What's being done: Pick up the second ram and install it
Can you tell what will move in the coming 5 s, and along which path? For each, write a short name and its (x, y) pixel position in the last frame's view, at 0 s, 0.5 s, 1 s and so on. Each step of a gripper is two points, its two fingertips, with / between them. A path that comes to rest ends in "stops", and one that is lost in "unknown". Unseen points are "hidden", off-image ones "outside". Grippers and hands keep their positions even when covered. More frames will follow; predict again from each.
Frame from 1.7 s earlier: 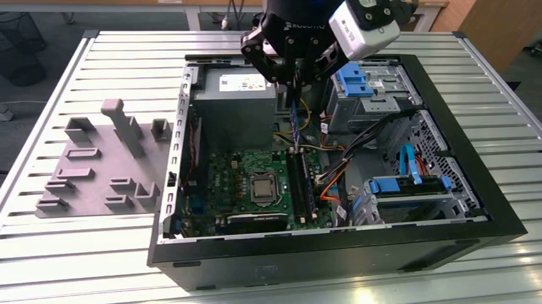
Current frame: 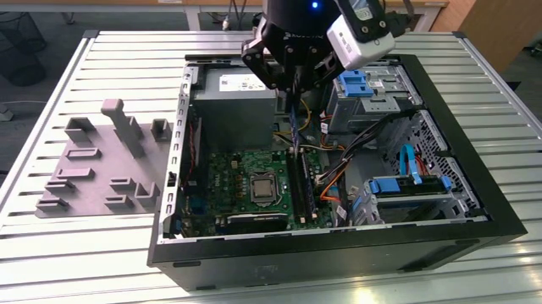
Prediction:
blue RAM stick: (295, 127) (295, 129) (295, 131) (297, 134) (298, 137) (300, 139) (300, 139) (301, 141) (303, 144) (303, 148) (302, 151)
gripper: (292, 113)/(289, 113) (291, 115)/(289, 115) (291, 115)/(289, 115) (293, 116)/(290, 116) (294, 118)/(292, 118) (294, 118)/(292, 119) (294, 119)/(292, 119) (298, 120)/(296, 120) (298, 123)/(295, 123) (297, 127)/(295, 128) (297, 131)/(294, 132)

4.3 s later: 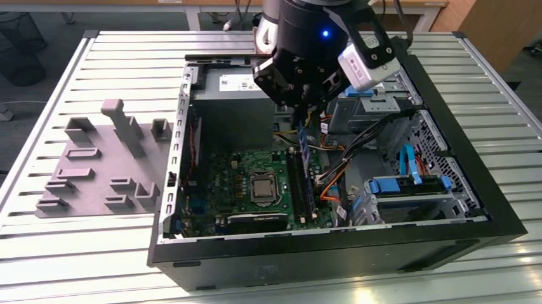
blue RAM stick: (303, 147) (303, 150) (302, 151) (302, 152) (302, 152) (302, 154) (301, 157) (301, 161) (301, 162) (302, 164) (302, 167)
gripper: (298, 126)/(295, 126) (297, 130)/(294, 130) (296, 133)/(294, 133) (296, 133)/(294, 133) (296, 133)/(294, 133) (296, 134)/(294, 135) (296, 138)/(293, 138) (295, 142)/(293, 142) (295, 142)/(293, 143) (297, 144)/(294, 144) (297, 147)/(294, 147)

